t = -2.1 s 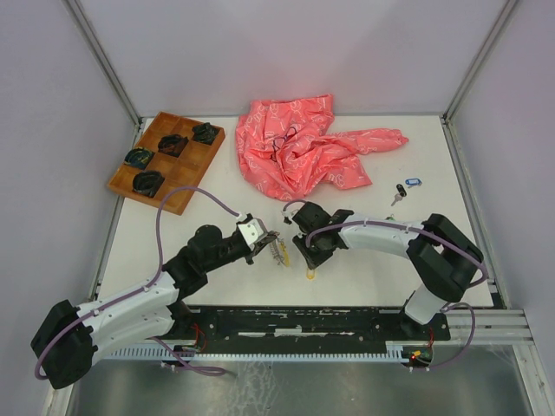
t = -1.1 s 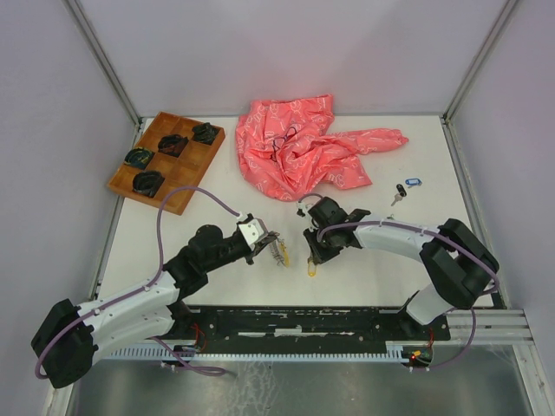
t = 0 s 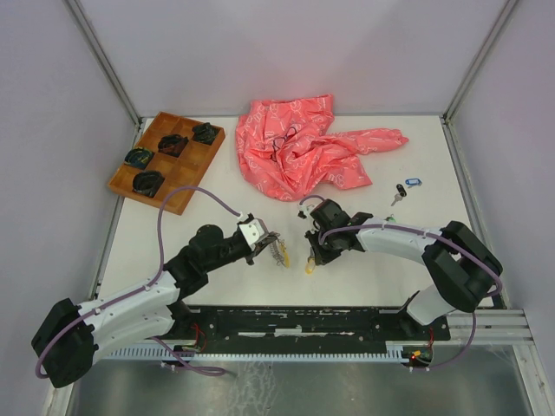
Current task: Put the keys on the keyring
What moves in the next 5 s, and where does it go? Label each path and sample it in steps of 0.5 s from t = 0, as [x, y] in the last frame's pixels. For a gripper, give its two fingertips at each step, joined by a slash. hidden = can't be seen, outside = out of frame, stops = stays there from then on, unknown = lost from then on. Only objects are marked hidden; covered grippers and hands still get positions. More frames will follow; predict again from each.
keyring with coil and yellow tag: [279, 252] [279, 252] [278, 251] [277, 251] [278, 254] [283, 258] [289, 258] stops
key with yellow tag: [310, 264] [312, 253] [314, 252] [318, 263] [313, 249] [312, 247] [305, 248] [294, 251] stops
robot's left gripper: [277, 237]/[277, 237] [278, 237]/[278, 237] [277, 236]/[277, 236] [275, 235]/[275, 235] [276, 238]/[276, 238] [282, 245]/[282, 245] [289, 243]/[289, 243] stops
robot's right gripper: [317, 262]/[317, 262] [319, 248]/[319, 248] [320, 241]/[320, 241] [325, 261]/[325, 261] [318, 245]/[318, 245] [315, 246]/[315, 246] [308, 243]/[308, 243] [302, 241]/[302, 241] stops

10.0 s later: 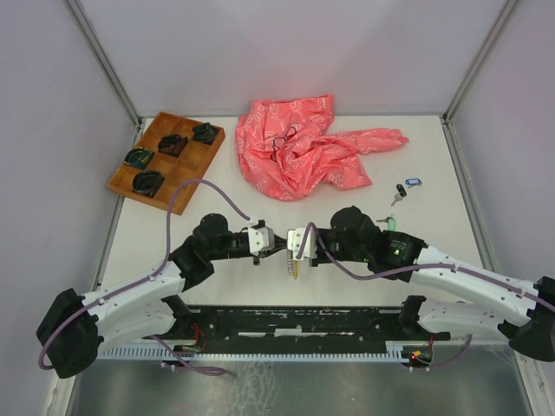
key with yellow tag: [296, 255] [296, 254] [296, 251] [296, 252] [297, 256] [297, 259] [296, 259] [296, 259] [296, 260] [292, 263] [288, 262]

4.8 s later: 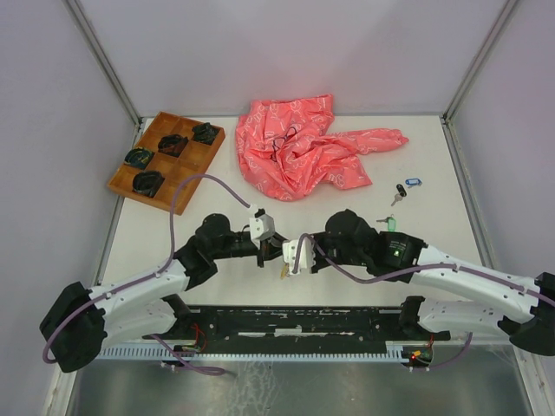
keyring with coil and yellow tag: [286, 261] [288, 260] [290, 259] [289, 260] [288, 261] [284, 258] [279, 257] [284, 246] [286, 251] [292, 248] [292, 244]
key with yellow tag: [287, 263] [289, 262] [290, 261] [289, 260] [288, 262] [283, 261] [283, 262] [287, 247] [293, 253] [300, 250] [298, 246]
robot's left gripper: [297, 246]/[297, 246] [297, 244]/[297, 244] [298, 240]/[298, 240] [296, 239]/[296, 239] [293, 242]/[293, 242] [290, 246]/[290, 246] [289, 236]/[289, 236] [290, 231]/[290, 231] [299, 229]/[300, 232] [289, 223]/[293, 227] [285, 225]/[289, 224]
robot's right gripper: [301, 244]/[301, 244] [302, 243]/[302, 243] [297, 242]/[297, 242] [300, 245]/[300, 244] [307, 250]/[309, 243] [298, 252]/[305, 239] [282, 254]/[295, 239] [285, 250]/[294, 243] [290, 247]/[290, 247] [296, 244]/[296, 244] [297, 243]/[297, 243]

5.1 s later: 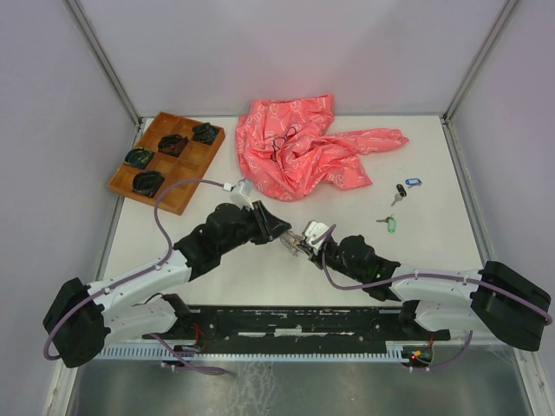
robot's left gripper: [286, 226]/[290, 225] [286, 229]/[292, 227] [290, 236]/[295, 234] [287, 238]/[293, 236] [282, 239]/[289, 237] [281, 244]/[287, 242] [283, 238]/[287, 236] [284, 236]/[287, 234] [281, 236]/[284, 234] [282, 239]/[286, 237] [285, 242]/[288, 240]

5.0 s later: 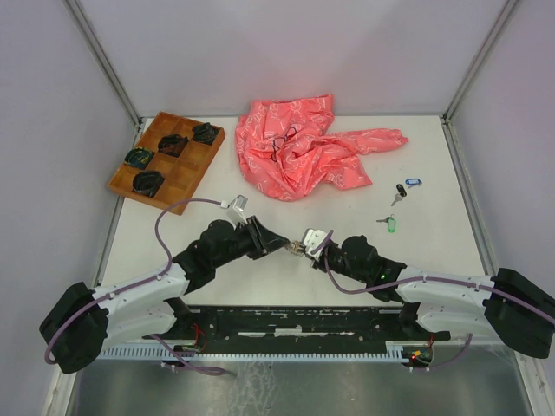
keyring with coil and yellow tag: [296, 248] [295, 248] [294, 249] [297, 243] [294, 246] [296, 248] [289, 253] [290, 257] [294, 257] [298, 257] [299, 263]
key with yellow tag: [298, 250] [298, 250] [297, 250] [297, 244] [293, 247] [298, 254] [293, 262] [290, 265] [294, 264] [297, 264] [298, 270]
robot's left gripper: [285, 242]/[288, 241] [289, 243]/[289, 243] [284, 239]/[284, 239] [288, 229]/[288, 229] [288, 226]/[288, 226] [290, 230]/[290, 230] [294, 246]/[294, 246] [297, 248]/[297, 248] [297, 248]/[297, 248] [292, 240]/[293, 247] [294, 240]/[295, 247]
robot's right gripper: [298, 248]/[298, 248] [298, 248]/[298, 248] [297, 247]/[297, 247] [298, 244]/[298, 244] [289, 260]/[292, 249] [301, 255]/[305, 240] [301, 250]/[303, 238] [296, 253]/[296, 245] [295, 250]/[295, 250] [301, 245]/[301, 245] [309, 255]/[309, 255]

